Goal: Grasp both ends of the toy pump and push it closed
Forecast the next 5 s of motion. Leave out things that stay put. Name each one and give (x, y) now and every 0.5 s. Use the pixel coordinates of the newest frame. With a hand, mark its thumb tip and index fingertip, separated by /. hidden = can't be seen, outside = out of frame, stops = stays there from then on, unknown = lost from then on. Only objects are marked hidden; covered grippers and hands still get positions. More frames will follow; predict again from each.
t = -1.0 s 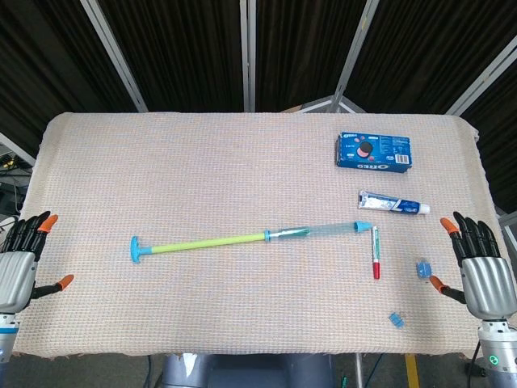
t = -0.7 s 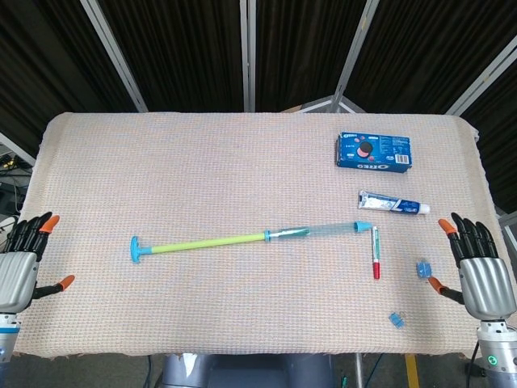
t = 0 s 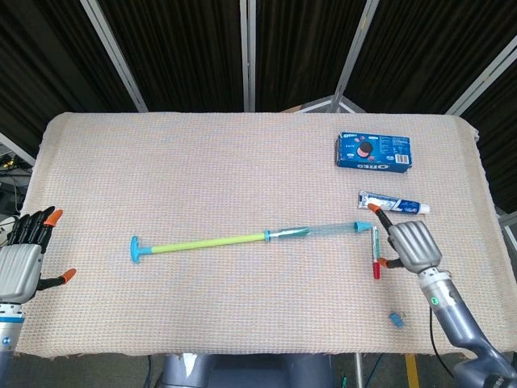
left robot hand: (75, 271)/(61, 211) (76, 268)/(64, 210) (77, 268)/(65, 210) (83, 268)/(75, 211) (128, 257)/(135, 222) (141, 259)/(147, 239) (140, 259)/(144, 243) (142, 258)/(145, 246) (147, 253)/(150, 241) (167, 249)/(170, 238) (185, 248)/(188, 238)
right robot hand: (379, 259)/(369, 205) (338, 244)/(329, 215) (326, 239)/(321, 221) (326, 238)/(322, 225) (326, 239)/(323, 227) (325, 240)/(322, 228) (324, 241)/(320, 229) (322, 241)/(318, 230) (317, 241)/(313, 230) (301, 243)/(296, 231) (288, 246)/(282, 234)

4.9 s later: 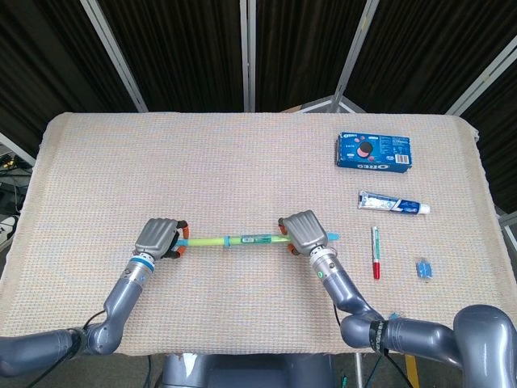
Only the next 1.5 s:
left robot hand: (183, 248)/(187, 238) (192, 248)/(195, 238) (189, 248)/(192, 230) (168, 242)/(171, 195)
right robot hand: (289, 246)/(284, 233) (284, 248)/(278, 237) (288, 249)/(281, 229) (309, 247)/(293, 196)

